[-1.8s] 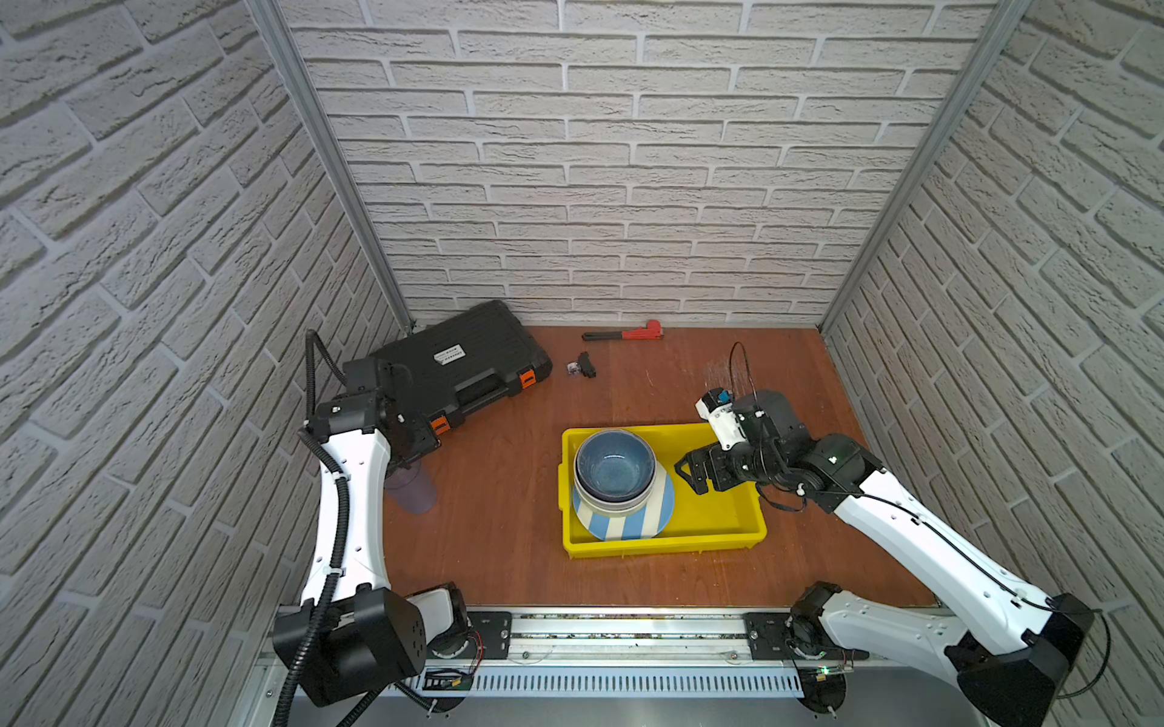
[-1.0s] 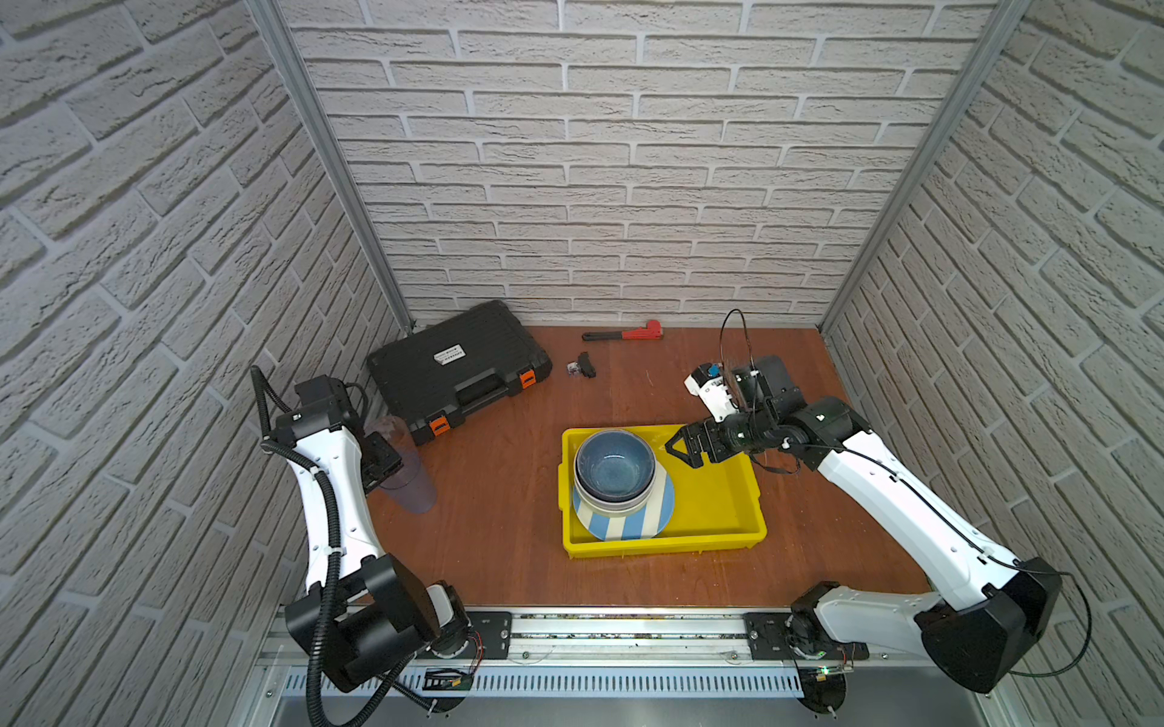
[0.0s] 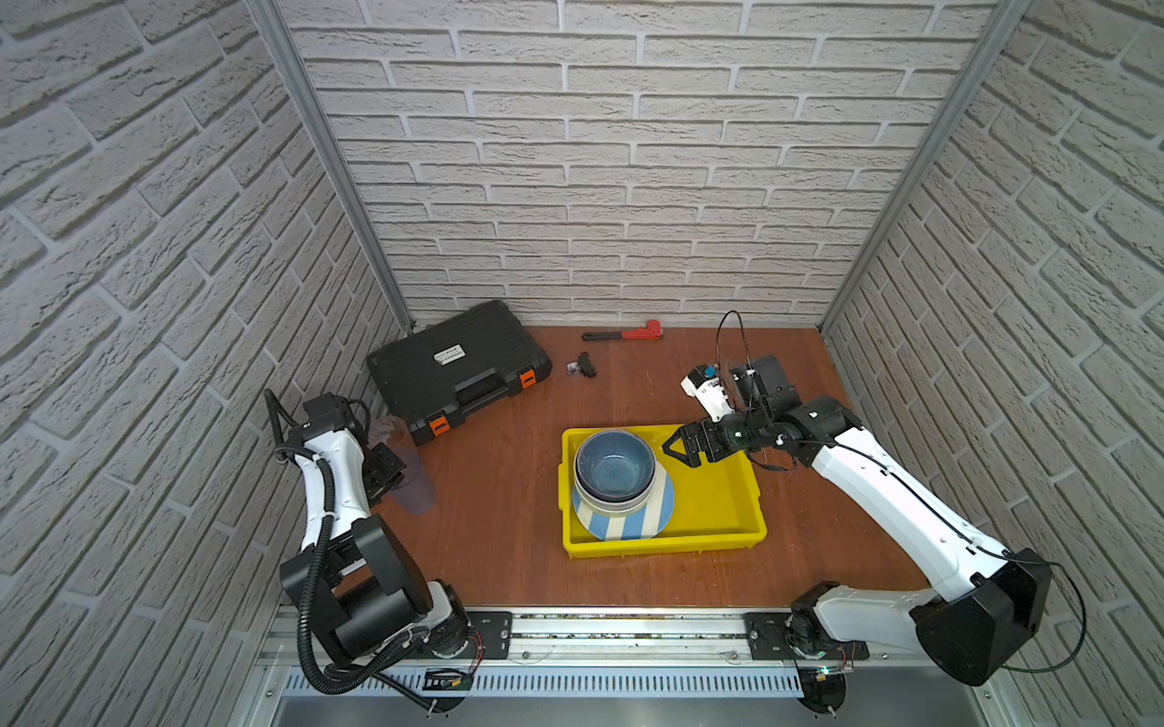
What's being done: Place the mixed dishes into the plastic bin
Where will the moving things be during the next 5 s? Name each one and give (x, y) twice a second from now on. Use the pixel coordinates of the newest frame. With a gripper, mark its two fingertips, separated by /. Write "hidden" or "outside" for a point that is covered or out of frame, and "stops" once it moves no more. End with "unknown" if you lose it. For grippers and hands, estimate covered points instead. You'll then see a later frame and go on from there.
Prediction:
translucent gray cup: (409, 482) (418, 477) (441, 466) (480, 406) (549, 363) (620, 360) (662, 371) (671, 377) (675, 382) stops
robot's left gripper: (382, 500)/(394, 487) (392, 491)/(394, 490) (416, 481)/(418, 480) (464, 417)/(466, 416) (523, 359)/(525, 359) (602, 355)/(604, 355) (636, 360)/(638, 361) (646, 362)/(648, 363) (650, 364)/(652, 365) (658, 371)/(659, 372) (660, 372)/(667, 374)
robot's right gripper: (665, 445)/(697, 432) (666, 445)/(698, 433) (667, 444)/(699, 432) (674, 438)/(706, 427) (679, 418)/(709, 411) (681, 390)/(708, 387) (684, 372)/(707, 371) (672, 372)/(692, 373) (671, 371)/(686, 373) (679, 377)/(690, 378) (683, 378)/(688, 379)

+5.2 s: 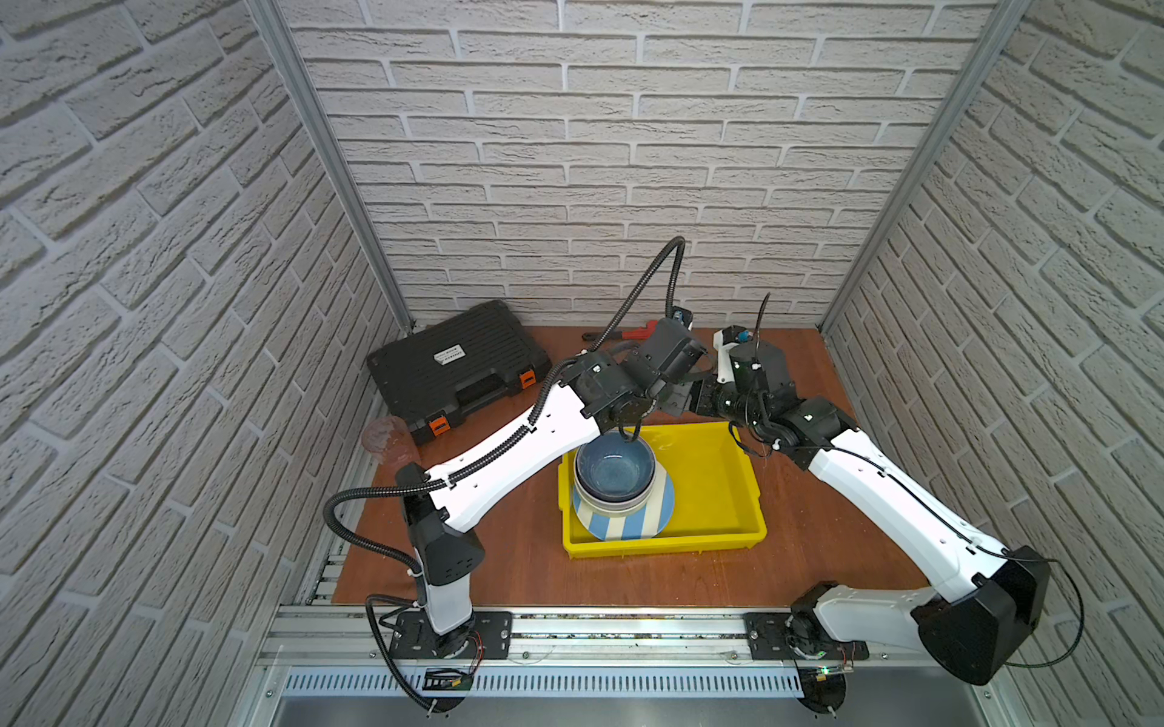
translucent gray cup: (675, 389) (677, 394) (683, 399) (702, 412) (708, 429) (710, 432) (712, 436) (715, 443) stops
robot's left gripper: (664, 374)/(672, 376) (659, 386)/(668, 387) (630, 383)/(645, 383) (547, 385)/(573, 379) (505, 400)/(546, 395) (488, 401)/(531, 395) (487, 404)/(529, 400) stops
robot's right gripper: (687, 382)/(689, 382) (689, 386)/(691, 386) (704, 394)/(706, 394) (725, 407)/(727, 407) (730, 421)/(733, 421) (731, 422)/(734, 422) (730, 425)/(732, 424) (735, 431)/(738, 431) (735, 434)/(737, 434) (731, 432)/(738, 431) (729, 429)/(746, 426)

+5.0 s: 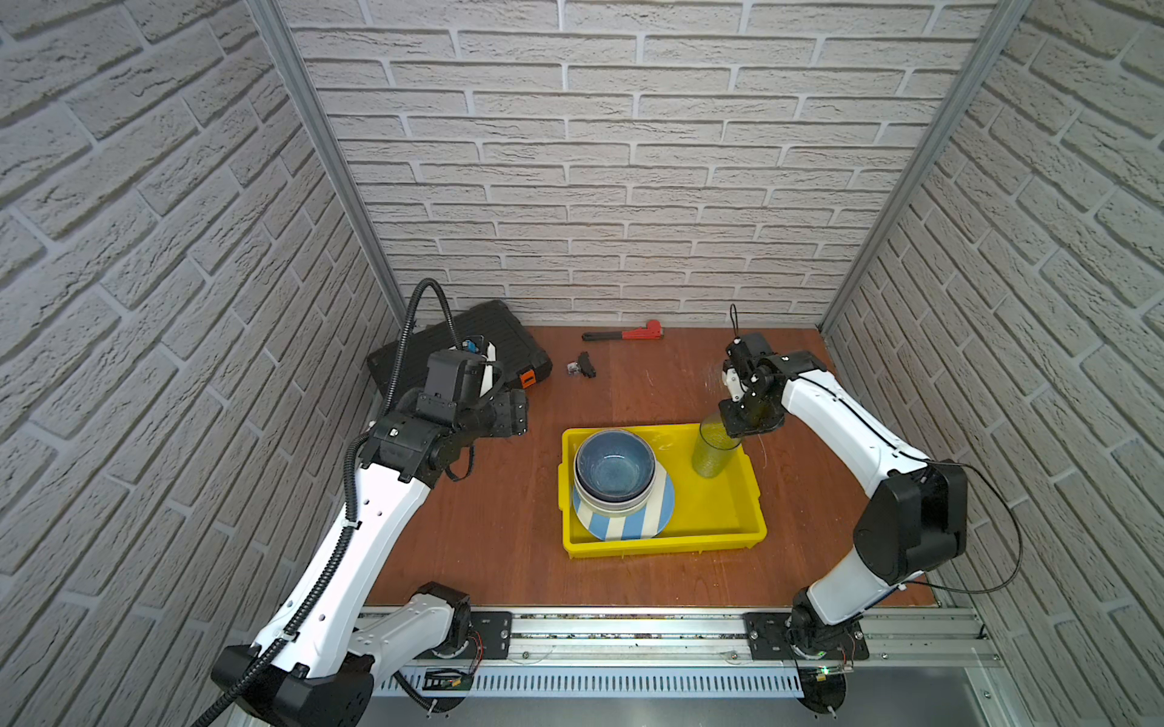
translucent pink cup: hidden hidden hidden hidden (391, 445) (391, 445) (394, 445) (408, 432) (427, 410) (480, 379) (548, 368)
robot's left gripper: (480, 406)/(524, 401) (452, 415)/(496, 404) (383, 428)/(429, 410) (358, 446)/(396, 427) (355, 456)/(381, 442) (359, 457)/(377, 446) (369, 458)/(379, 452) (380, 453)/(382, 452) (406, 421)/(408, 420) (456, 373)/(458, 373) (533, 366)/(535, 366)
robot's right gripper: (729, 429)/(746, 426) (724, 422)/(761, 417) (719, 418)/(756, 411) (713, 421)/(745, 413) (710, 422)/(741, 415) (710, 425)/(740, 419) (708, 430)/(737, 424) (711, 427)/(741, 421) (717, 424)/(746, 418) (711, 414)/(737, 409) (682, 402)/(704, 395)

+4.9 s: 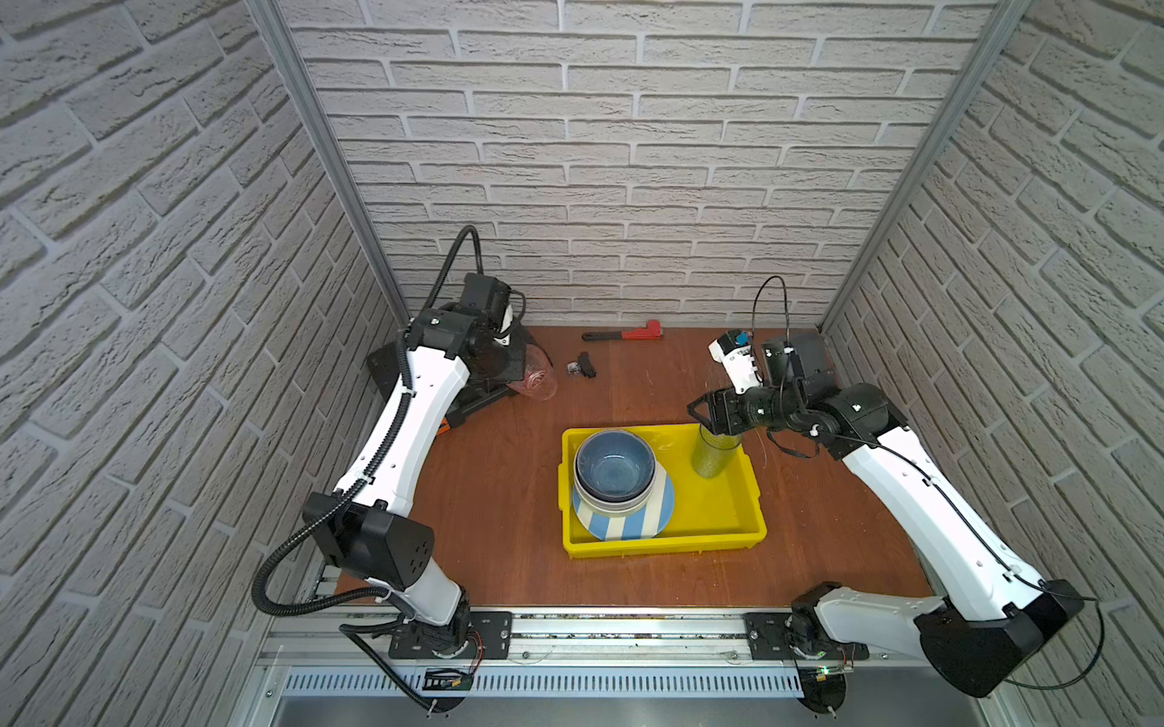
translucent pink cup: (533, 371) (589, 362) (626, 363) (634, 368) (642, 372) (642, 374) (642, 378) (645, 380) (650, 383) (658, 389) (671, 411)
robot's left gripper: (509, 370)/(511, 370) (572, 360)/(574, 360) (607, 360)/(609, 360) (619, 361)/(622, 361) (627, 360)/(629, 361) (625, 361)/(627, 362) (624, 369)/(628, 370) (629, 372)/(636, 373) (637, 371)/(647, 372) (637, 383)/(651, 384) (614, 384)/(637, 388)
robot's right gripper: (688, 407)/(712, 399) (670, 386)/(691, 381) (642, 372)/(663, 367) (640, 367)/(662, 363) (648, 363)/(668, 362) (653, 361)/(665, 360) (653, 367)/(663, 367) (660, 370)/(668, 370) (668, 372)/(671, 371) (677, 378)/(680, 378) (697, 399)/(700, 399)

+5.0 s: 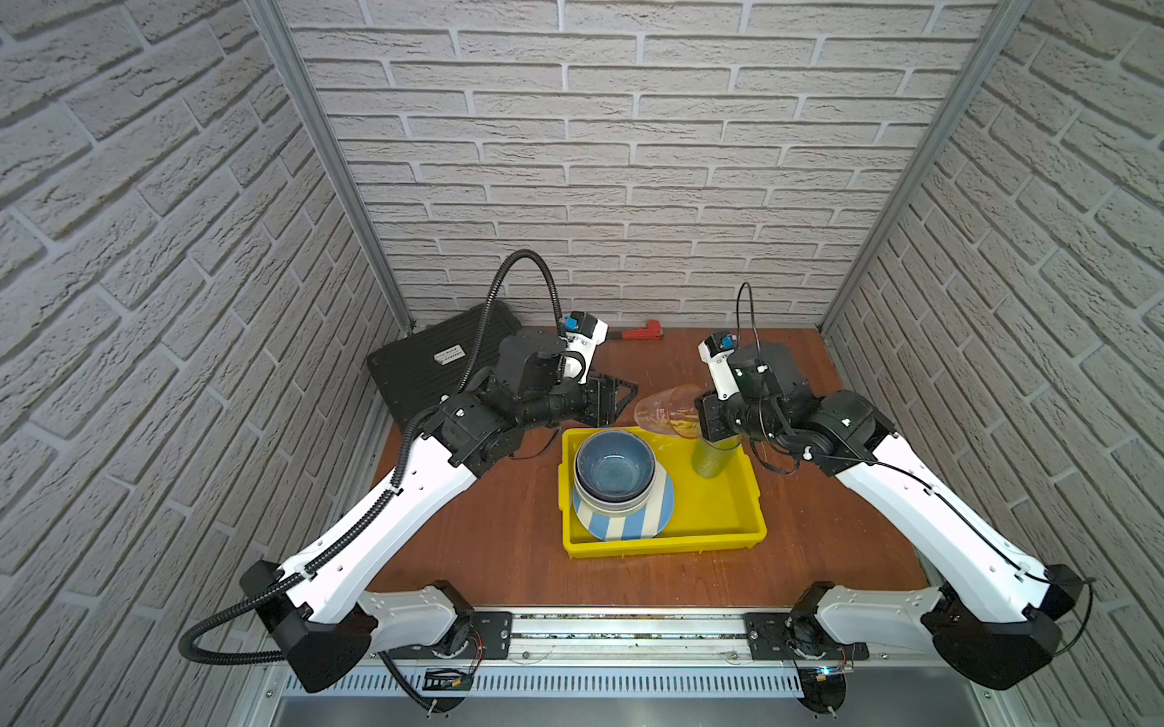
translucent pink cup: (671, 411) (710, 452) (730, 483) (738, 494) (738, 499) stops
robot's left gripper: (614, 384)/(636, 388) (569, 381)/(603, 386) (492, 386)/(531, 381) (466, 392)/(507, 382) (451, 395)/(491, 383) (449, 396)/(489, 384) (447, 398)/(487, 385) (450, 399)/(490, 386) (455, 397)/(499, 382) (448, 381)/(492, 368) (441, 412)/(484, 402)
robot's right gripper: (697, 399)/(700, 399) (732, 440)/(735, 439) (753, 473)/(755, 473) (758, 491)/(761, 491) (759, 497)/(762, 497) (760, 502)/(762, 501) (757, 504)/(767, 504) (758, 493)/(769, 492) (765, 457)/(778, 457) (758, 409)/(801, 409) (768, 406)/(818, 413)

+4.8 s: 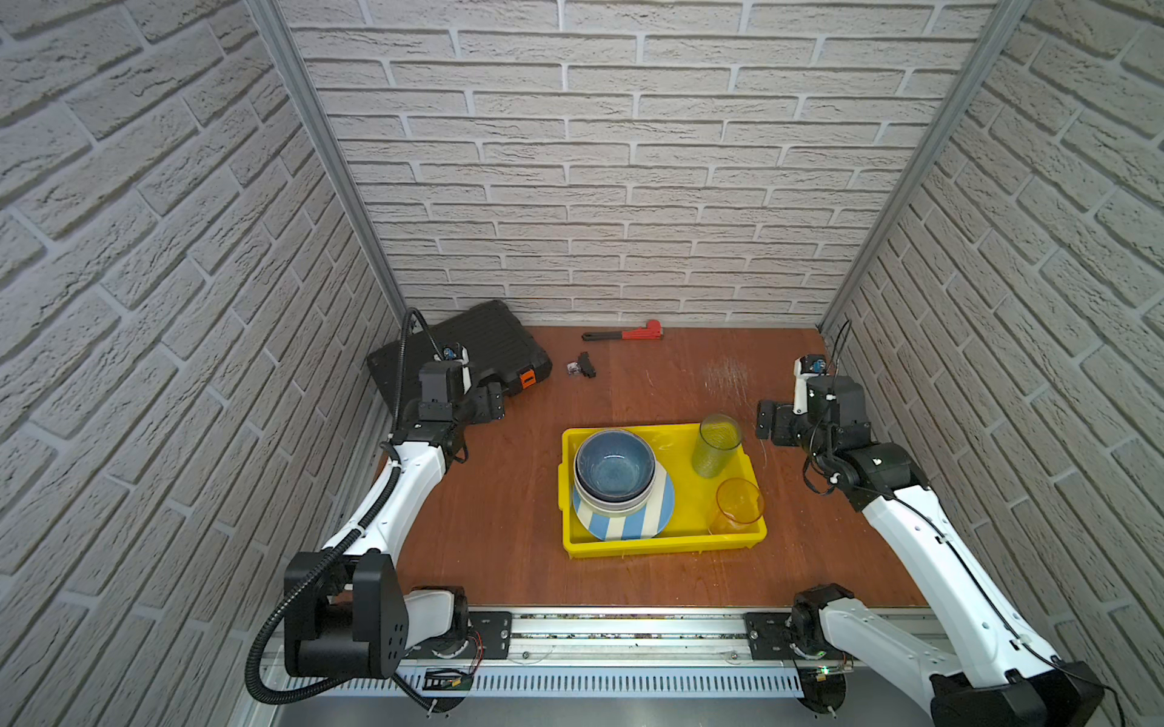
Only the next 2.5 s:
robot's left gripper: (451, 398)/(494, 389) (433, 412)/(476, 403) (443, 435)/(484, 429) stops
robot's right gripper: (761, 403)/(812, 406) (765, 419)/(811, 428) (758, 419)/(803, 429) (745, 420)/(788, 424) stops

